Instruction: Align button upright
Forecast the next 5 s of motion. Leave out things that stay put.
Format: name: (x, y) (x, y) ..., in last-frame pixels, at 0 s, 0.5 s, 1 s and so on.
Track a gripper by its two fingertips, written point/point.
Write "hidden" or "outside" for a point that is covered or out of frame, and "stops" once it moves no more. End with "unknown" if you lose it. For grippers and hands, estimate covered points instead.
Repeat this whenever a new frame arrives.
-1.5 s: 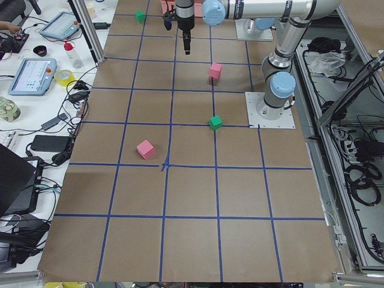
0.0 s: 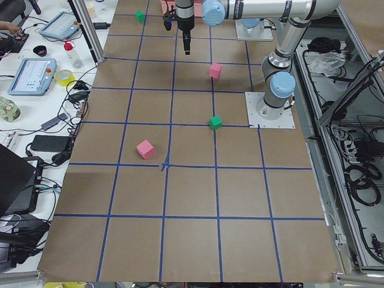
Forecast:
robot's right gripper: outside outside (187, 4)/outside (188, 5)/outside (187, 6)/outside (186, 5)/outside (185, 6)/outside (185, 8)/(186, 2) (185, 8)/(186, 4) (184, 6)/(185, 3) outside

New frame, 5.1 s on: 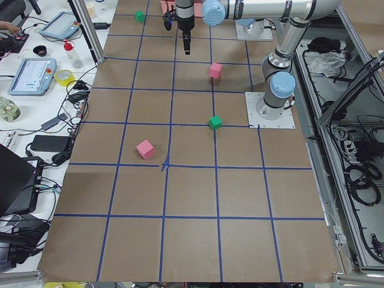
yellow-capped push button: hidden hidden (169, 27) (171, 42) (174, 58) (175, 59) stops
robot's right gripper: outside outside (165, 24)/(166, 21) (170, 51)/(170, 47) (172, 63)/(172, 59) (173, 64)/(173, 60) (173, 64)/(173, 60) (174, 64)/(174, 60) (174, 63)/(174, 57) (169, 35)/(170, 27) (176, 1)/outside

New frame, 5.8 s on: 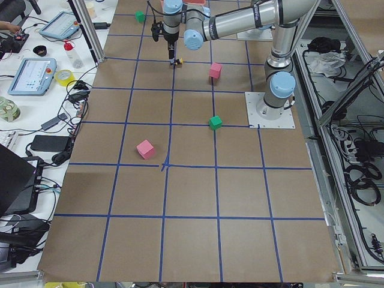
robot's left gripper: (171, 59)/(170, 46) (169, 61)/(168, 48) (170, 64)/(169, 52) (173, 67)/(171, 56) (177, 68)/(174, 57) (179, 68)/(176, 58) (179, 67)/(177, 62) (180, 65)/(178, 61) (181, 58)/(178, 54) (181, 52)/(176, 49) (183, 48)/(178, 45)

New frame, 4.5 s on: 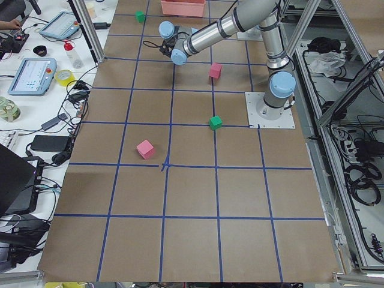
yellow-capped push button: hidden hidden hidden (180, 46) (181, 48) (182, 51) (181, 53) (182, 54) (182, 55) (182, 55) hidden
robot's left gripper: (181, 51)/(176, 49) (183, 47)/(178, 45) (182, 46)/(177, 44) (183, 47)/(178, 45) (185, 49)/(179, 48) (185, 50)/(180, 50) (185, 52)/(179, 52) (185, 53)/(179, 53) (187, 52)/(176, 52) (184, 55)/(172, 54) (176, 52)/(162, 50)

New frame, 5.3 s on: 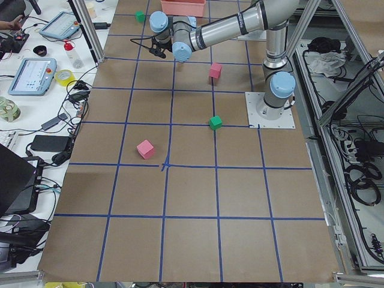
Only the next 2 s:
robot's left gripper: (174, 55)/(160, 49) (175, 60)/(166, 50) (177, 54)/(173, 42) (178, 55)/(176, 44) (179, 57)/(178, 46)

